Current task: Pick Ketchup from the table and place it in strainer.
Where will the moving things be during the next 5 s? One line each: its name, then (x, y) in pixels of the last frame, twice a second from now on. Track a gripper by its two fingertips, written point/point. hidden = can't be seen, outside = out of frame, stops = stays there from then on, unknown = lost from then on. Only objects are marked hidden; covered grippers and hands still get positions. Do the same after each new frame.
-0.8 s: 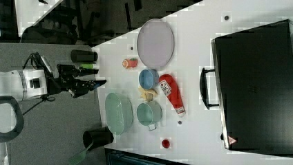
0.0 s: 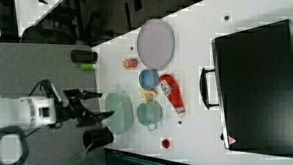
red ketchup bottle: (172, 94) (172, 94) (172, 94) (172, 95) (173, 97) (158, 97) (133, 98) (100, 98) (97, 110) (101, 115) (110, 114)
black robot gripper: (102, 95)/(114, 112) (131, 91)/(140, 99) (156, 88)/(162, 90) (164, 91)/(171, 92) (173, 93)/(180, 94) (159, 94)/(165, 95) (135, 94)/(140, 95) (103, 95)/(108, 96) (100, 109)/(104, 109) (103, 114)/(107, 115) (104, 111)/(111, 112)

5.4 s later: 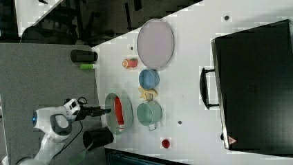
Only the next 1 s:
black robot gripper: (101, 108)/(111, 111) (81, 94)/(92, 102) (79, 85)/(90, 99)

